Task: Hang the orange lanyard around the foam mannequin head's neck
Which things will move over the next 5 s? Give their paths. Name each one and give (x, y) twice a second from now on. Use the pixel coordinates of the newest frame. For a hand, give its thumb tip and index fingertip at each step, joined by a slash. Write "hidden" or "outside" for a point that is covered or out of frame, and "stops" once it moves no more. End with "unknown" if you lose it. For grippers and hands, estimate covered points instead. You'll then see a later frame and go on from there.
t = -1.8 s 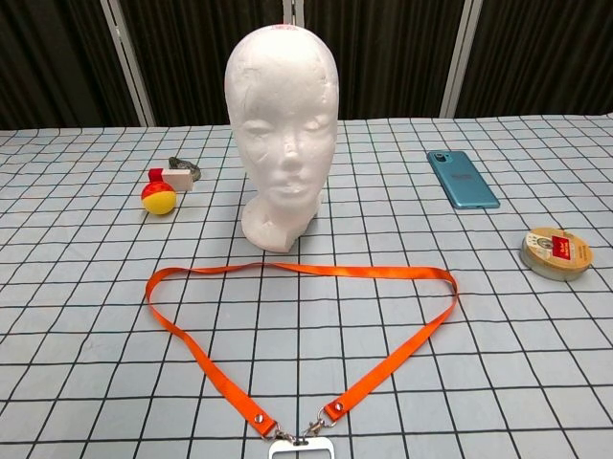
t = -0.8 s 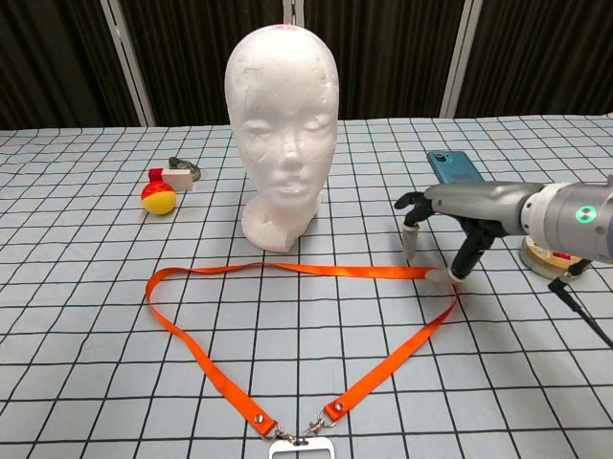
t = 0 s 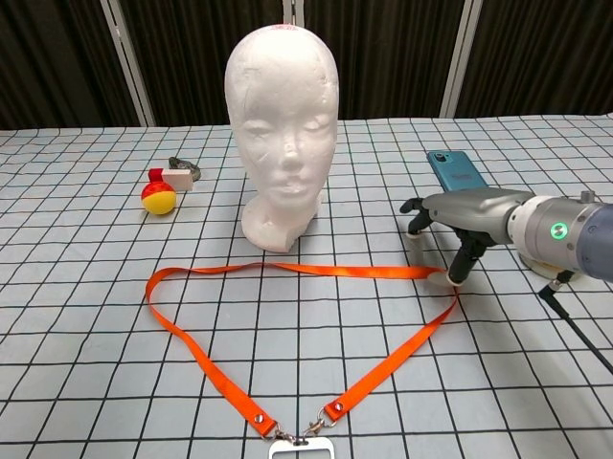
orange lanyard with badge holder: (300, 344) (302, 345) (305, 345) (306, 343) (308, 343) (309, 343) (311, 344) (303, 326) (291, 254) (280, 159) (276, 115)
left robot hand: outside outside (26, 218)/(65, 147) (110, 238)/(135, 199) (171, 260)/(184, 245) (180, 274)/(189, 264) (183, 272)/(188, 266) (162, 229)/(167, 224) (141, 143)/(146, 138) (131, 58)/(134, 52) (129, 22)/(129, 15)
right robot hand: (428, 276)/(417, 264) (436, 277)/(432, 268) (441, 274)/(437, 266) (443, 269)/(439, 261) (445, 266)/(441, 258) (448, 268)/(445, 260) (451, 271)/(447, 262) (444, 231)/(439, 223) (420, 137)/(416, 128) (394, 22)/(391, 18) outside

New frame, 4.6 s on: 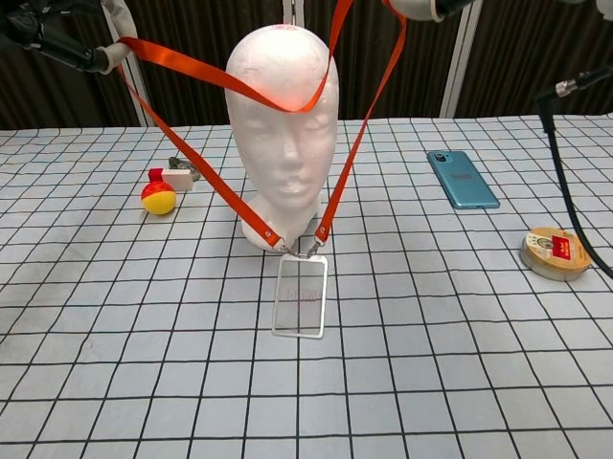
orange lanyard with badge holder: (278, 146) (276, 107) (274, 105) (286, 170) (308, 223) (314, 232) (314, 232) (314, 232) (314, 232) (315, 234) (323, 252)
left robot hand: (127, 46)/(130, 40) (129, 16)/(129, 9) (129, 28)/(128, 19) (140, 81)/(137, 34) (134, 99)/(131, 31) outside outside outside outside outside outside
right robot hand: (391, 2)/(388, 0) outside (400, 0)/(395, 0) (398, 61)/(400, 7) (414, 78)/(414, 7) (518, 88)/(468, 69) (532, 188)/(458, 201) (418, 257)/(357, 269) (362, 268)/(307, 274) (357, 280)/(302, 287) (376, 327)/(313, 342)

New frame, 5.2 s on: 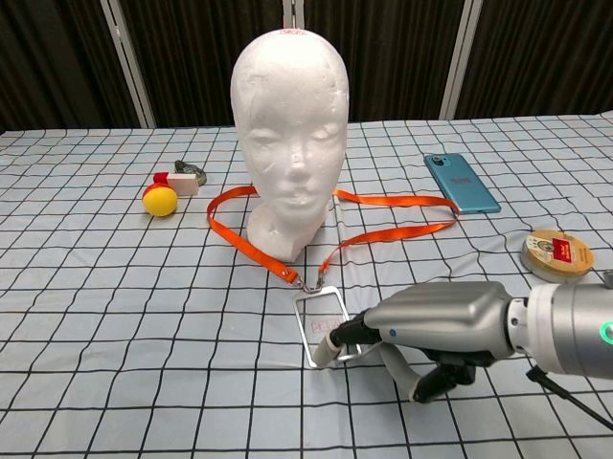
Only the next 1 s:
orange lanyard with badge holder: (326, 259) (333, 282) (333, 282)
right robot hand: (383, 346)/(318, 363) (401, 392)/(325, 418) (456, 280)/(362, 295)

